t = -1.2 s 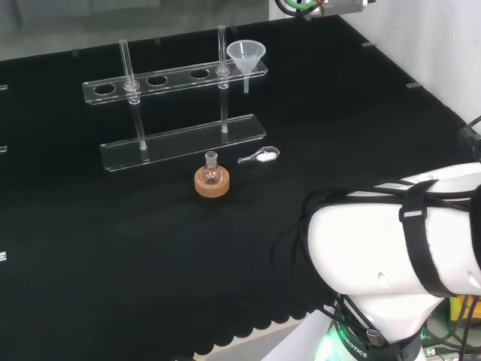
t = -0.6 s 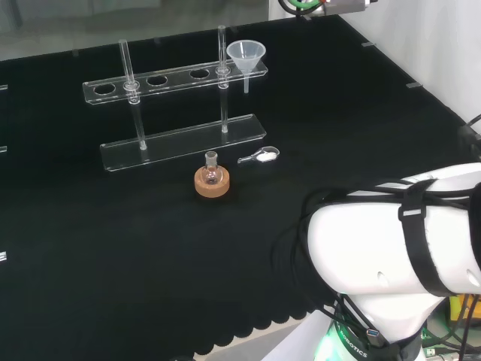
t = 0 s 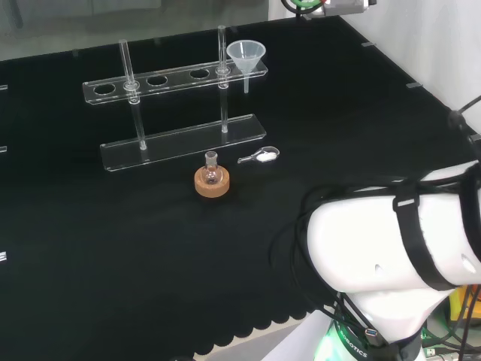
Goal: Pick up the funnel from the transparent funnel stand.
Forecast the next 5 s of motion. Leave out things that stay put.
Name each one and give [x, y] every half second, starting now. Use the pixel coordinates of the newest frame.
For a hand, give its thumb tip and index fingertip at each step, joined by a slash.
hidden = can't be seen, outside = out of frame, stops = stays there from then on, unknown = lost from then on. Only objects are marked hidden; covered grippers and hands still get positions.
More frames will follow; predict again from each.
translucent plastic funnel: [247, 59] [247, 59] [247, 59] [247, 59] [247, 59] [247, 59] [247, 59] [247, 59] [247, 60] [247, 58] [249, 48]
robot hand: outside outside outside [249, 4]/[283, 0] [239, 35]/[272, 20] [235, 53]/[266, 31] [234, 60]/[261, 36] [233, 68]/[257, 42] [238, 70]/[253, 48] [241, 68]/[251, 48] [242, 58]/[253, 38]

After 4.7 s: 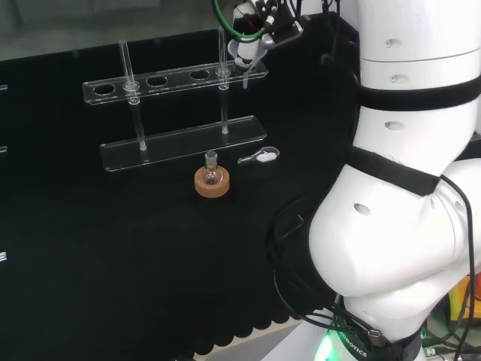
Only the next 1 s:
translucent plastic funnel: [247, 56] [249, 42] [251, 27]
robot hand: [241, 66]/[252, 47] [243, 53]/[253, 32] [245, 39]/[255, 18]

